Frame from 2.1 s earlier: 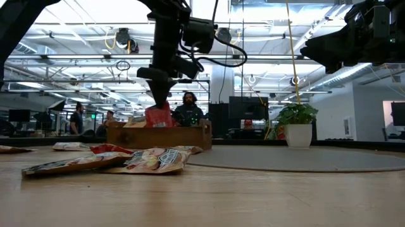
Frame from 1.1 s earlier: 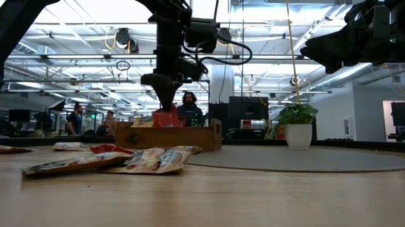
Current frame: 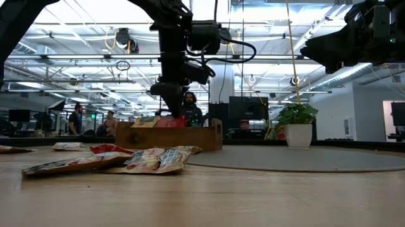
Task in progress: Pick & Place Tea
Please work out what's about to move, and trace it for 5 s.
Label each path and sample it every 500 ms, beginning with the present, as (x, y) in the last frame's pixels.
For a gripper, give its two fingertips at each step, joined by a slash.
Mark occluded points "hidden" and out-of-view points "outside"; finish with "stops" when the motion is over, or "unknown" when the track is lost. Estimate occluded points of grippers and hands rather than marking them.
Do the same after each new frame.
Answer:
red tea packet: (112, 151) (112, 151) (112, 151) (112, 151) (121, 150) (129, 149) (167, 104) (173, 114) (175, 119) stops
robot's left gripper: (178, 116)/(177, 117) (164, 108)/(158, 110) (100, 135)/(86, 138) (117, 141)/(99, 150) (119, 155)/(100, 166) (116, 155)/(115, 156) (155, 105)/(154, 106) (169, 120)/(169, 120) (168, 126)/(168, 128) (169, 121)/(166, 129) (168, 120)/(165, 128)

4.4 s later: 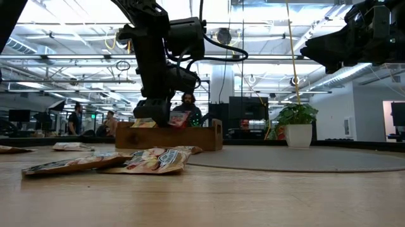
red tea packet: (176, 119) (174, 119) (173, 119) (173, 119) (173, 120) (172, 122) (171, 126) (169, 128) (168, 127) stops
robot's left gripper: (168, 121)/(166, 129) (168, 120)/(165, 128) (169, 105)/(166, 113) (178, 77)/(179, 81) (175, 111)/(175, 111) (173, 121)/(173, 121) (167, 136)/(167, 136) (169, 139)/(168, 139) (174, 137)/(174, 137) (178, 110)/(177, 111) (169, 84)/(169, 84)

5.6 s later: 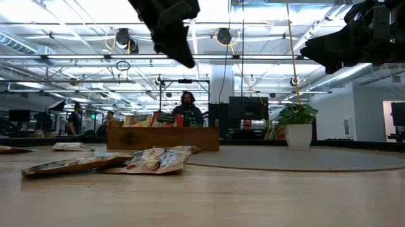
robot's left gripper: (195, 68)/(196, 67) (227, 30)/(229, 28) (226, 41)/(228, 39) (197, 64)/(198, 62) (132, 112)/(129, 110) (34, 107)/(27, 103) outside (2, 146)/outside outside outside outside

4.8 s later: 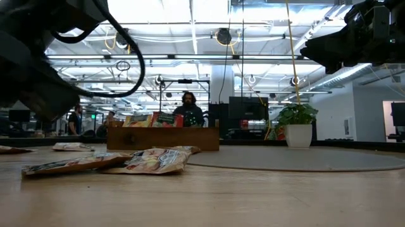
red tea packet: hidden hidden (40, 155) (40, 155) (38, 155) (36, 155) (33, 155) (30, 155) (14, 157) (4, 158) (3, 158)
robot's left gripper: outside outside (55, 118)/(55, 118) (21, 146)/(21, 146) (3, 169)/(3, 169) outside (25, 143)/(25, 143) (74, 146)/(74, 146) (13, 159)/(13, 159) outside outside

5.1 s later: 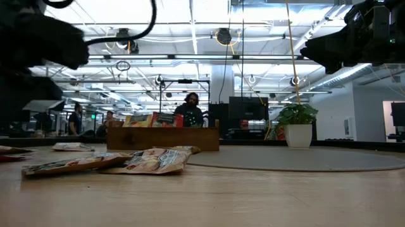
red tea packet: (3, 158) (4, 158) (8, 156) (67, 114) (143, 89) (163, 100) (169, 118) stops
robot's left gripper: outside outside outside (53, 132)/(52, 132) (157, 86)/(157, 86) (171, 105)/(171, 105) (173, 120)/(173, 122) (174, 124)/(174, 130) (172, 117)/(172, 124) (172, 114)/(172, 123) (173, 102)/(176, 118)

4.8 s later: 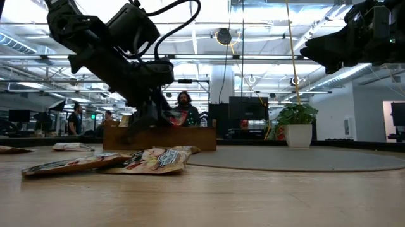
robot's left gripper: (172, 110)/(173, 125) (171, 97)/(174, 111) (168, 85)/(172, 99) (175, 104)/(175, 104) (173, 131)/(173, 131) (175, 106)/(175, 106) (166, 110)/(166, 110) (160, 126)/(160, 126) (163, 131)/(163, 131) (165, 124)/(165, 124) (166, 122)/(166, 122)

